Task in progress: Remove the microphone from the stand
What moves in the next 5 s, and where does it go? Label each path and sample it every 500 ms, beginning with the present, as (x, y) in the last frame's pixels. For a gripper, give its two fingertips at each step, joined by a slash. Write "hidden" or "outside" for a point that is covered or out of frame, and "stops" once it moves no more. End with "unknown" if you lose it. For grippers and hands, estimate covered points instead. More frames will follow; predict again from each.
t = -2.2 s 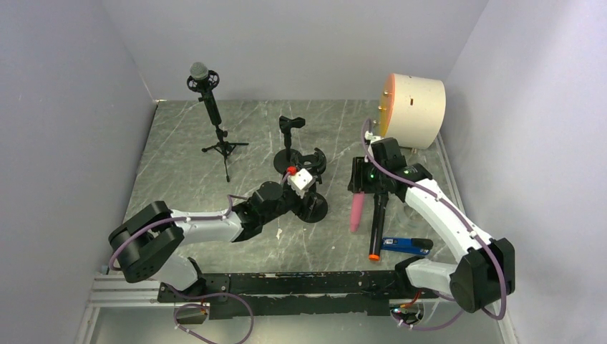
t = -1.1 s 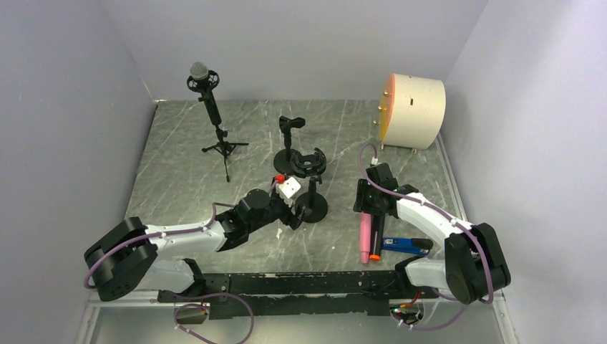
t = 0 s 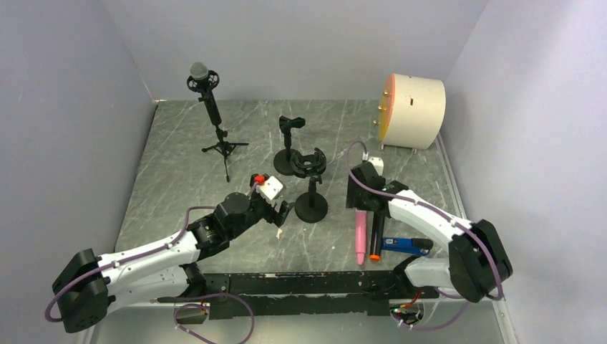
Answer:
pink microphone: (360, 228) (349, 229) (338, 230) (345, 230) (351, 229) (358, 229) stops
black round-base stand with wide cradle: (310, 185) (310, 185) (310, 185) (315, 182) (320, 179) (326, 173) (328, 157) (329, 144) stops
robot's left gripper: (276, 185)/(294, 202) (263, 183)/(283, 198) (252, 185)/(274, 198) (247, 186)/(269, 198) (247, 187)/(270, 199) (244, 189)/(268, 201) (222, 187)/(248, 191) (204, 169)/(231, 167) (193, 145)/(218, 143) (204, 129)/(224, 131) (210, 123)/(218, 125)
robot's right gripper: (351, 202)/(369, 204) (328, 192)/(346, 188) (305, 193)/(321, 186) (307, 186)/(315, 183) (314, 185)/(322, 181) (322, 172)/(330, 170) (328, 140)/(335, 139) (317, 140)/(336, 137) (315, 148)/(336, 142) (310, 153)/(327, 148) (314, 176)/(329, 172)

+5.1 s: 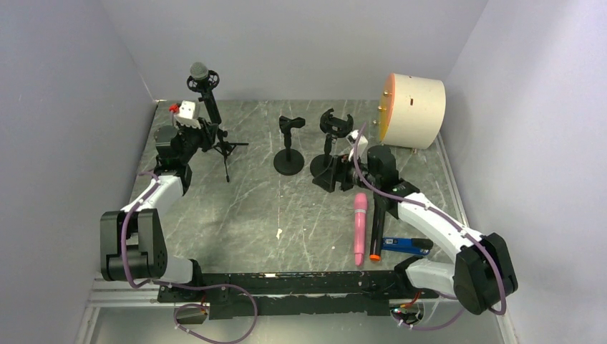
black tripod stand with ring mount: (217, 128) (217, 128) (217, 128) (232, 143) (251, 162) (274, 183) (293, 197) stops
black microphone with grey mesh head: (206, 93) (206, 93) (206, 92) (223, 106) (244, 125) (269, 145) (292, 160) stops
robot's left gripper: (211, 123)/(217, 125) (212, 121)/(222, 123) (215, 115)/(219, 115) (218, 123)/(219, 123) (254, 153)/(255, 153) (276, 176)/(277, 176) (296, 189)/(298, 191) (277, 188)/(297, 209) (283, 183)/(295, 206) (289, 179)/(298, 199) (290, 180)/(297, 194)
robot's right gripper: (314, 180)/(328, 175) (314, 187)/(326, 185) (313, 187)/(326, 185) (315, 189)/(328, 189) (326, 182)/(341, 190) (325, 190)/(336, 197) (321, 196)/(329, 202) (312, 199)/(321, 205) (312, 195)/(321, 200) (312, 200)/(318, 204) (308, 203)/(313, 206)

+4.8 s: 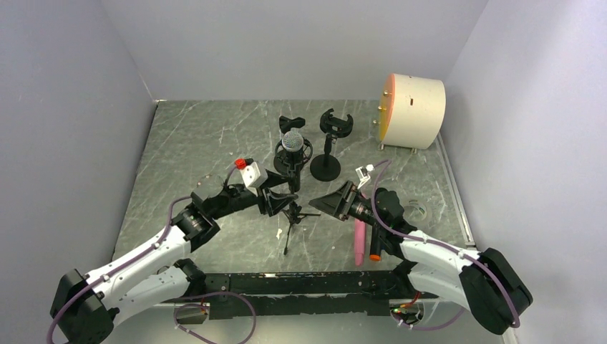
robot's right gripper: (310, 202)/(316, 205) (308, 202)/(313, 206) (301, 204)/(305, 208) (295, 207)/(297, 210) (295, 207)/(297, 208) (295, 209)/(298, 207) (307, 193)/(317, 193) (298, 205)/(303, 209) (296, 209)/(298, 210) (296, 208)/(298, 206) (302, 207)/(312, 204)

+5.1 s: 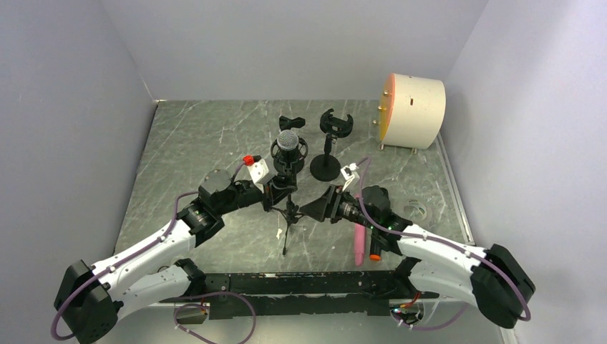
robot's right gripper: (300, 208)/(308, 208) (296, 208)/(302, 210) (295, 209)/(298, 210) (296, 210)/(299, 206) (294, 212)/(303, 208) (291, 208)/(295, 210) (294, 210)/(296, 209) (294, 210)/(301, 204) (296, 204)/(301, 205) (295, 210)/(298, 210) (297, 208)/(302, 207)

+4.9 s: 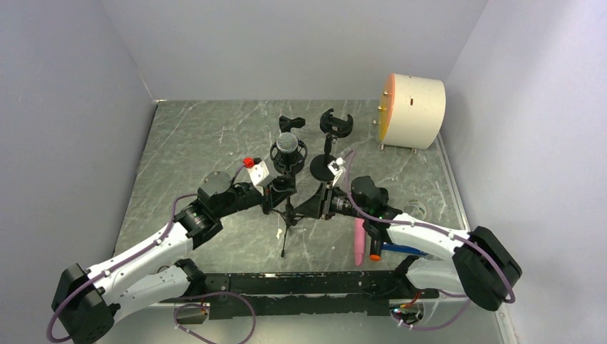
black microphone with grey mesh head: (288, 163) (288, 163) (288, 163) (288, 163) (288, 163) (292, 164) (294, 165) (293, 167) (293, 169) (294, 172) (295, 180)
robot's left gripper: (295, 188)/(296, 189) (295, 189)/(296, 191) (295, 189)/(296, 191) (294, 190)/(295, 191) (292, 189)/(295, 195) (292, 182)/(297, 193) (297, 192)/(297, 192) (296, 192)/(297, 193) (295, 195)/(295, 195) (295, 198)/(295, 199) (292, 201)/(294, 204)
robot's right gripper: (295, 209)/(300, 208) (306, 187)/(313, 185) (294, 165)/(300, 166) (287, 167)/(291, 169) (288, 167)/(290, 168) (294, 168)/(295, 169) (295, 169)/(296, 171) (293, 171)/(297, 173) (291, 177)/(292, 178) (293, 181)/(294, 182) (293, 185)/(294, 187)

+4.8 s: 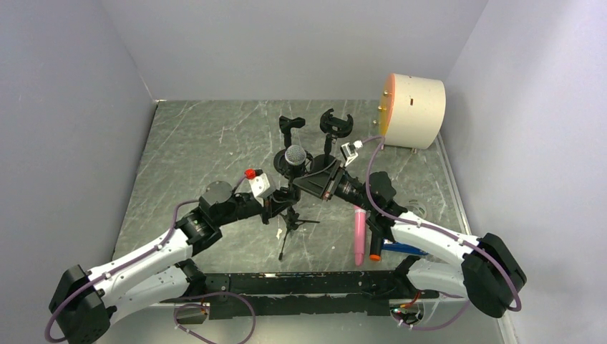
black microphone with grey mesh head: (295, 174) (296, 187) (294, 189) (292, 189) stops
robot's left gripper: (295, 198)/(295, 199) (287, 205)/(291, 215) (280, 205)/(286, 218) (275, 201)/(284, 216) (272, 199)/(282, 214) (272, 199)/(282, 213) (273, 191)/(285, 206) (266, 181)/(285, 186) (267, 185)/(286, 187) (273, 187)/(289, 188) (273, 188)/(288, 189)
robot's right gripper: (294, 181)/(295, 183) (294, 195)/(296, 197) (293, 197)/(296, 200) (293, 197)/(301, 200) (296, 212)/(302, 214) (292, 211)/(295, 212) (293, 212)/(301, 210) (307, 197)/(321, 191) (308, 179)/(325, 167) (297, 174)/(313, 159) (284, 177)/(299, 162)

